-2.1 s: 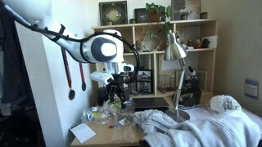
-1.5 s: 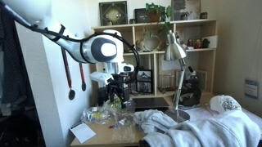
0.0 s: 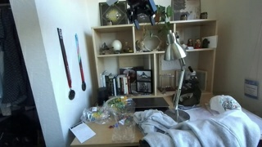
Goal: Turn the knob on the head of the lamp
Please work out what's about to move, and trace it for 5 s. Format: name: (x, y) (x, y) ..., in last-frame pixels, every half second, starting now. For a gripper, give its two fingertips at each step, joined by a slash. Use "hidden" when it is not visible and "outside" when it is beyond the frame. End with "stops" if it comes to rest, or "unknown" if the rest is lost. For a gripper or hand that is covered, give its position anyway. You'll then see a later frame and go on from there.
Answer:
gripper: (153, 25)/(139, 28) (166, 19)/(152, 23) (170, 27)/(157, 30) (172, 29)/(159, 32) (173, 32)/(162, 34) (170, 32)/(167, 33) (171, 32)/(169, 33) (172, 32)/(169, 33) (170, 32)/(167, 33) (168, 33)/(166, 34) (167, 34)/(165, 35)

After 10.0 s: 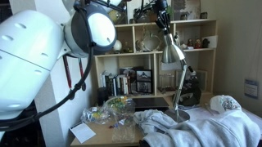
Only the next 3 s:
gripper: (167, 34)/(168, 33) (167, 34)/(168, 33) (167, 34)/(168, 33) (164, 32)/(170, 28) (162, 31)/(167, 27) (159, 23)/(158, 24) (155, 17)/(148, 22)

